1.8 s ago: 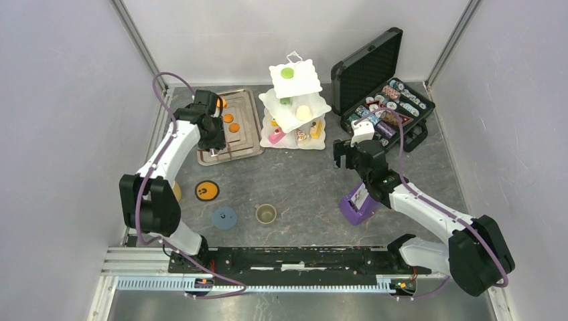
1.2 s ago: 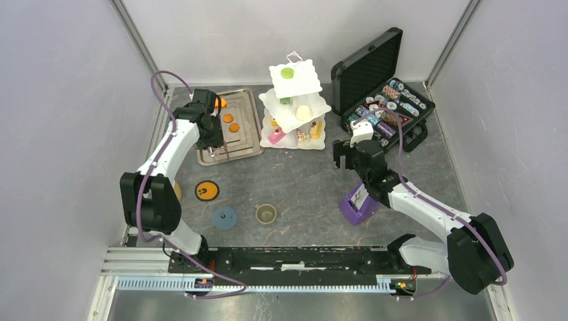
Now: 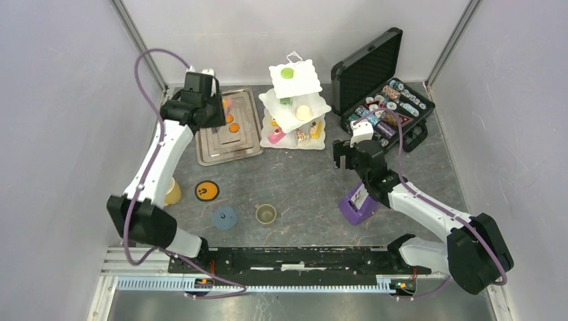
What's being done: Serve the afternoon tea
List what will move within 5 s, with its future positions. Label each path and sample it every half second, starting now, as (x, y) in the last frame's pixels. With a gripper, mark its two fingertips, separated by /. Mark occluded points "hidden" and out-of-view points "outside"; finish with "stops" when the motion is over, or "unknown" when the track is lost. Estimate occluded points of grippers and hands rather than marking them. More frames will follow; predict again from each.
pink-tipped tongs: (221, 114) (282, 84) (306, 87) hidden (311, 95) (203, 86) (206, 118) (214, 135) (216, 139) (214, 136) (213, 135)
round orange biscuit: (226, 104) (304, 65) hidden hidden hidden (306, 78) stops
robot's left gripper: (216, 121)/(225, 120) (272, 97)/(282, 100) (299, 96)/(309, 99) (293, 96)/(306, 100) (300, 100)/(311, 104) (201, 101)/(215, 102) (201, 124)/(212, 121) (205, 125)/(214, 120) (206, 131)/(215, 126) (207, 127)/(216, 122) (207, 127)/(215, 123)

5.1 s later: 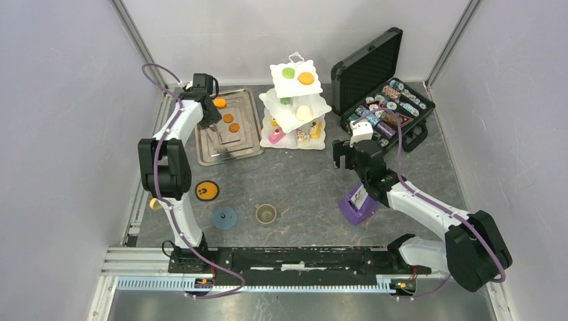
pink-tipped tongs: (213, 135) (211, 125) (233, 83) (268, 91) (271, 92) (263, 82) (206, 95) (222, 130) stops
orange fish-shaped pastry: hidden (216, 128) (246, 66) (282, 80) (285, 85) stops
robot's left gripper: (207, 126)/(214, 122) (206, 118)/(213, 114) (244, 94)/(253, 94) (263, 100)/(273, 100) (263, 101)/(274, 102) (249, 92)/(263, 92) (195, 106)/(208, 100) (214, 121)/(225, 114) (211, 122)/(228, 110) (214, 138)/(229, 125) (215, 134)/(229, 123)

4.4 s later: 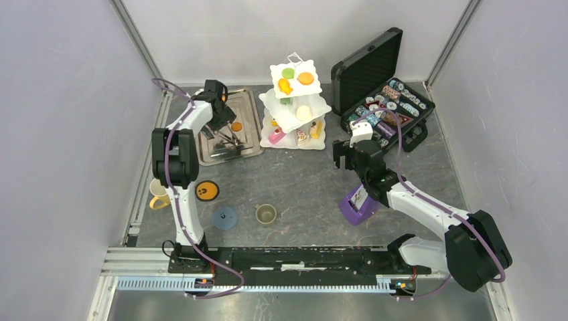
pink-tipped tongs: (223, 133) (224, 133) (225, 132) (221, 123) (218, 113) (215, 106) (214, 107) (213, 108) (215, 101) (253, 100) (270, 103)
orange fish-shaped pastry: (221, 98) hidden hidden hidden hidden hidden hidden hidden (226, 68) (275, 67) (290, 79)
robot's left gripper: (214, 136)/(230, 123) (215, 135)/(230, 124) (213, 134)/(226, 126) (211, 127)/(223, 122) (206, 112)/(216, 109) (212, 111)/(223, 108) (209, 111)/(220, 108) (213, 114)/(216, 113) (204, 114)/(208, 113) (252, 110)/(256, 111) (279, 113)/(284, 114)

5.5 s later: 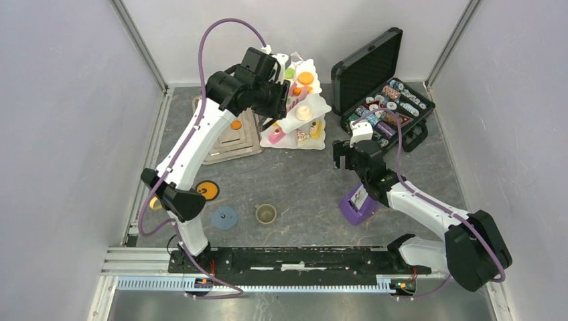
pink-tipped tongs: (284, 106) (283, 104) (269, 97) (210, 116) (223, 124) (223, 121) (224, 123) (224, 124) (224, 125) (221, 98) (259, 76)
round orange biscuit: hidden hidden (228, 117) (228, 117) hidden (228, 117) hidden hidden hidden (226, 82) (271, 55)
robot's left gripper: (275, 112)/(285, 115) (275, 108)/(286, 111) (265, 99)/(277, 102) (203, 127)/(216, 125) (222, 126)/(232, 125) (218, 121)/(229, 119) (219, 126)/(230, 124) (219, 127)/(230, 125) (220, 128)/(228, 127) (218, 104)/(227, 103) (257, 80)/(266, 80)

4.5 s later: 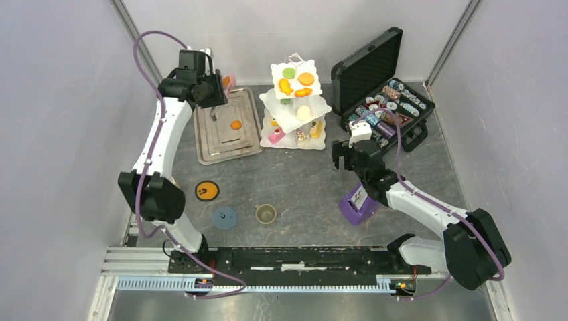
pink-tipped tongs: (221, 97) (261, 75) (265, 80) (262, 83) (250, 81) (235, 120) (231, 133) (231, 133) (231, 135) stops
round orange biscuit: (226, 82) (274, 53) (279, 63) (283, 70) stops
robot's left gripper: (220, 102)/(228, 101) (258, 81)/(266, 81) (263, 89)/(271, 89) (262, 89)/(272, 90) (252, 83)/(263, 83) (221, 132)/(234, 131) (225, 130)/(237, 129) (225, 127)/(238, 126) (223, 146)/(242, 144) (230, 147)/(245, 147) (232, 148)/(238, 148)

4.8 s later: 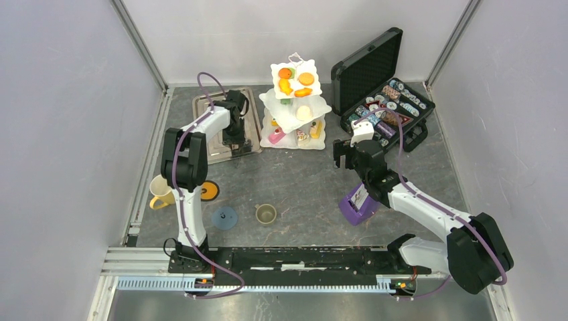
pink-tipped tongs: (233, 137) (231, 140) (229, 142) (228, 144) (234, 143) (236, 143) (236, 148) (236, 153) (236, 154) (233, 149) (228, 142)
robot's left gripper: (232, 148)/(239, 148) (228, 142)/(234, 142) (216, 144)/(227, 142) (220, 148)/(231, 146) (222, 148)/(234, 146) (223, 148)/(237, 146) (226, 151)/(242, 149) (231, 162)/(246, 161) (232, 161)/(242, 160) (230, 156)/(238, 155) (227, 133)/(236, 132)

